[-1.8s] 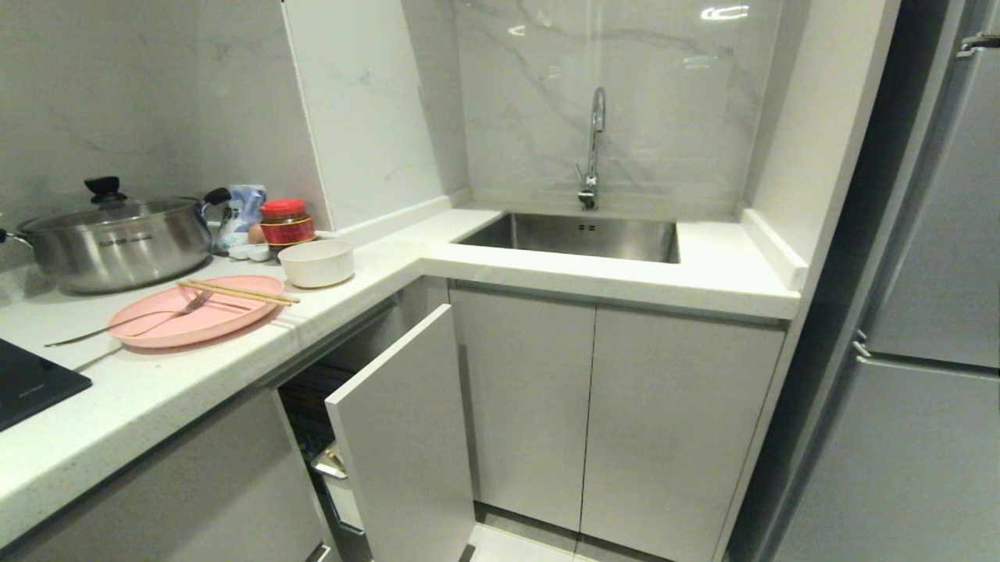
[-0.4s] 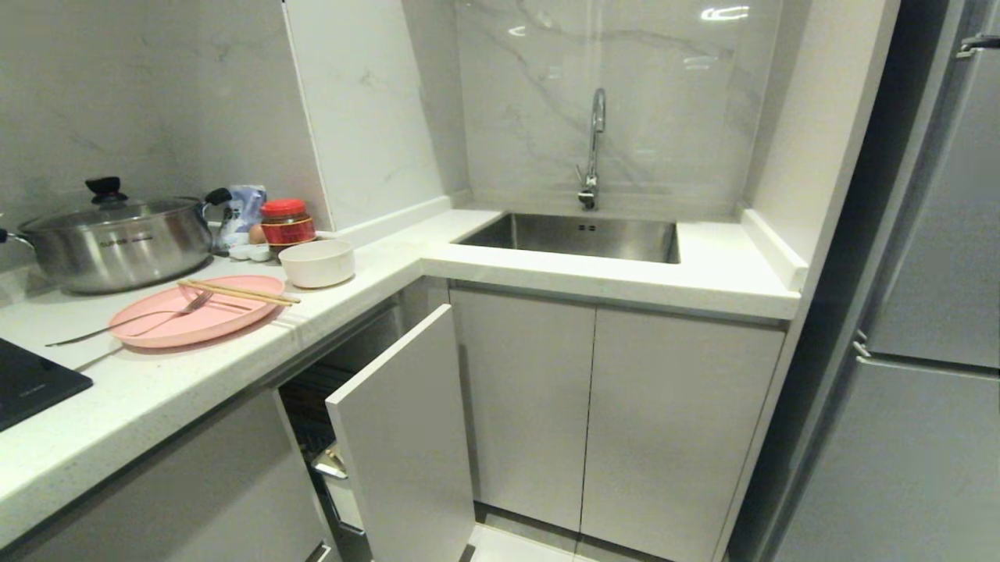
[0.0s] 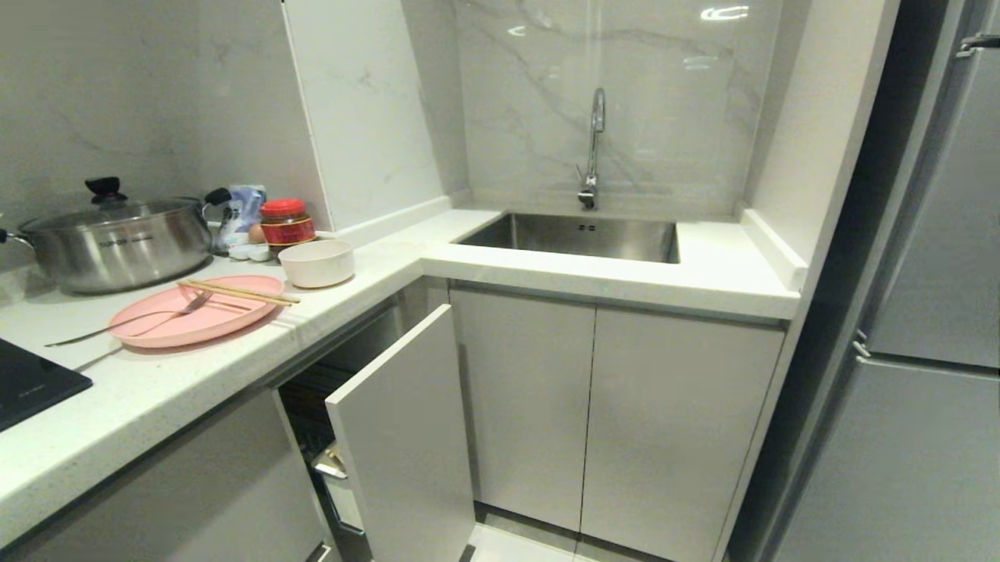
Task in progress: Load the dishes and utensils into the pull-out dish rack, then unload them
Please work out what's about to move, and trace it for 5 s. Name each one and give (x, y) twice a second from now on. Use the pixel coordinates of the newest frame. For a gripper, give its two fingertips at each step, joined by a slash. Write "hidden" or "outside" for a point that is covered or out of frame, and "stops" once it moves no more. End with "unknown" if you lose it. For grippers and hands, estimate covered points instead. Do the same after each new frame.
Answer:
pull-out dish rack: (372, 442) (372, 442) (372, 442) (372, 442) (372, 442) (372, 442) (381, 446) (396, 452) (411, 459) (430, 467) (451, 474)
robot's left gripper: outside (144, 177)/(146, 177) (326, 294)/(327, 294) (358, 325)/(359, 325) (364, 339)/(365, 339) (370, 356)/(371, 356) (381, 366)/(382, 366) (404, 380)/(405, 380) (430, 398)/(431, 398) (463, 416)/(464, 416) (493, 442)/(494, 442)

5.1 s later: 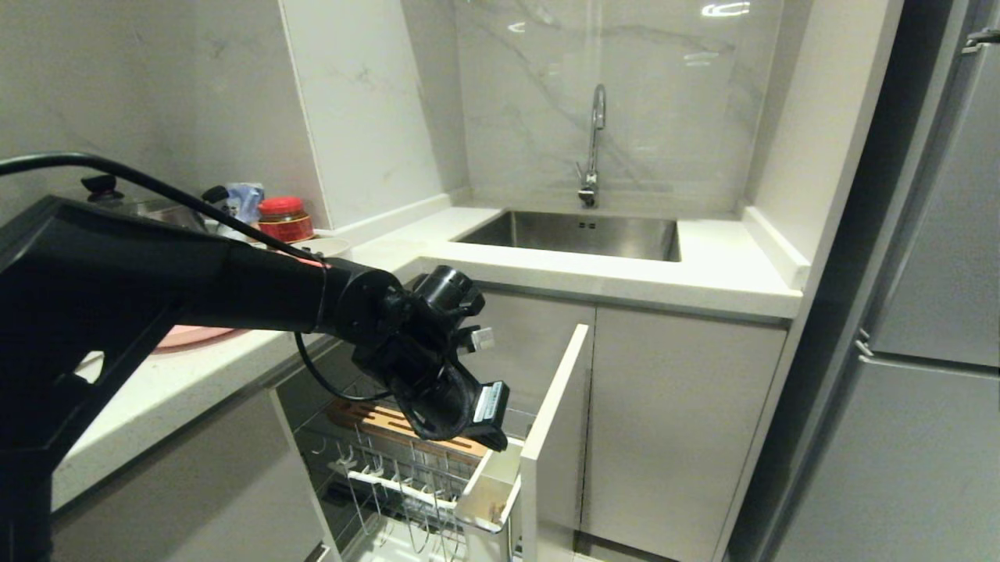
robot's left gripper: (501, 448)/(502, 448) (530, 468)/(531, 468) (538, 477)/(539, 477) (502, 424)/(503, 424) (416, 307)/(417, 307) (162, 166)/(163, 165) outside outside outside outside outside

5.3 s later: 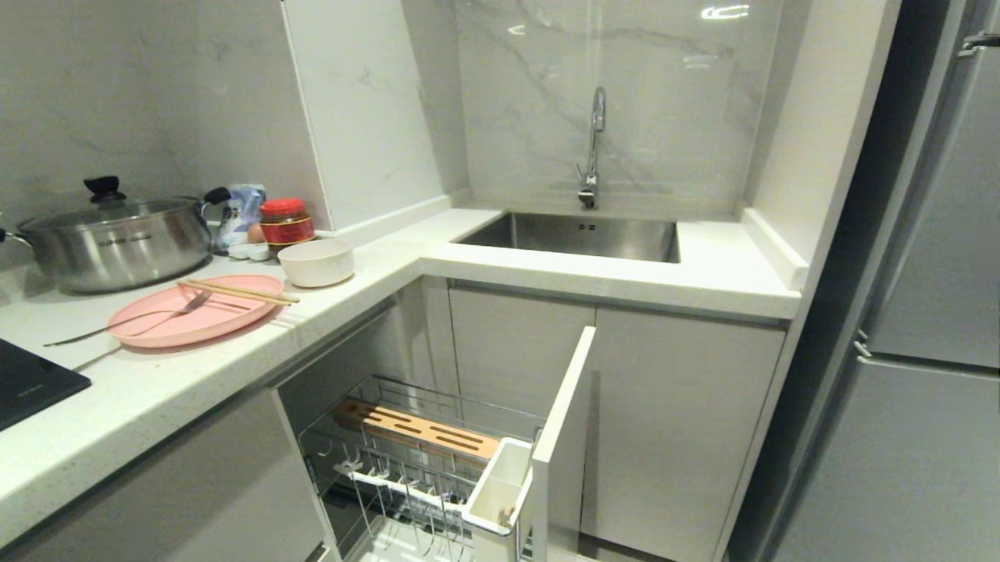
pull-out dish rack: (461, 478) (460, 474) (454, 462) (445, 450) (438, 438) (430, 426) (426, 419) stops
wooden chopstick: (242, 290) (232, 286) (195, 270) (148, 255) (91, 252) (34, 248) (7, 247) stops
wooden chopstick: (233, 293) (223, 288) (183, 273) (136, 260) (83, 259) (30, 258) (4, 258) stops
pink plate: (197, 311) (186, 307) (143, 295) (95, 281) (59, 258) (24, 234) (7, 223) stops

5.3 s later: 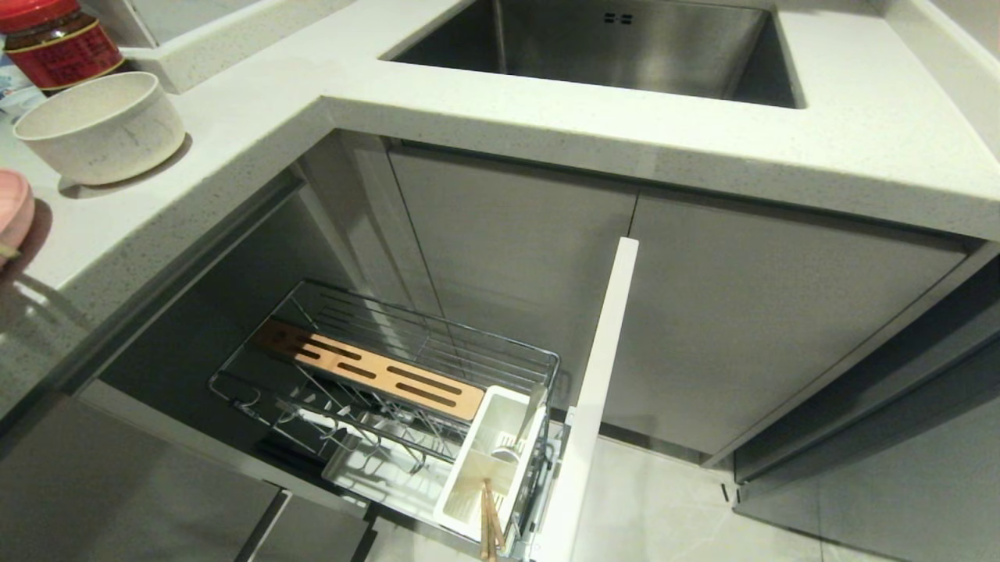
wooden chopstick: (5, 248) (5, 248) (5, 250) (10, 240) (8, 246) hidden hidden hidden (119, 311) (170, 457) (276, 521)
wooden chopstick: (2, 259) (2, 259) (2, 261) (6, 252) (4, 254) hidden hidden hidden (120, 315) (172, 460) (279, 525)
robot's left gripper: outside outside outside/(12, 198) outside/(35, 207) outside outside outside outside (79, 297)/(84, 288) (174, 503)/(183, 505) (291, 557)/(301, 560)

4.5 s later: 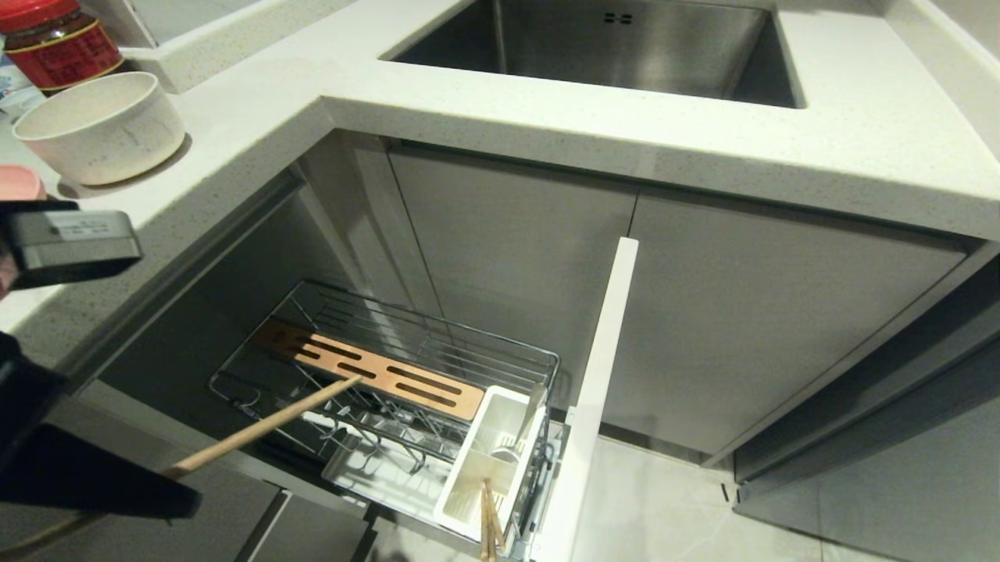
wooden chopstick: (175, 470) (283, 525) (363, 539) (408, 540) (425, 532) (432, 522) (439, 513) (445, 504) (450, 498) (454, 494) (456, 492)
wooden chopstick: (177, 473) (286, 529) (366, 544) (410, 545) (426, 538) (433, 529) (436, 523) (440, 516) (443, 512) stops
robot's left gripper: (182, 508)/(192, 510) (298, 557)/(308, 560) outside outside (419, 549)/(427, 553) (442, 533)/(450, 536) (448, 530)/(456, 533) (444, 526)/(459, 531) (423, 513)/(478, 534) (404, 491)/(479, 516) (353, 431)/(406, 448)

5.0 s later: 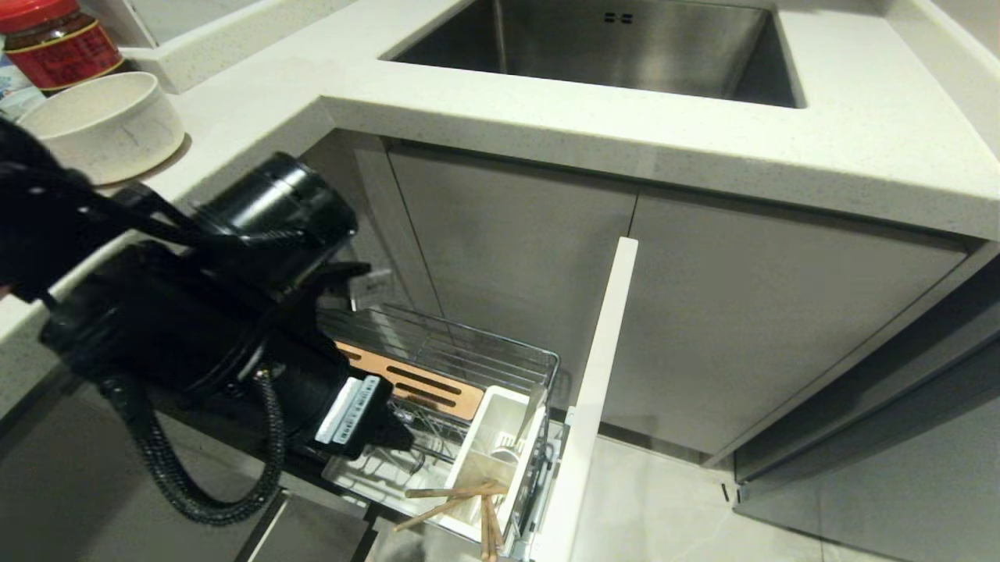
robot's left gripper: (353, 431)/(406, 448) (248, 297)/(250, 298) outside outside outside outside outside outside outside outside outside

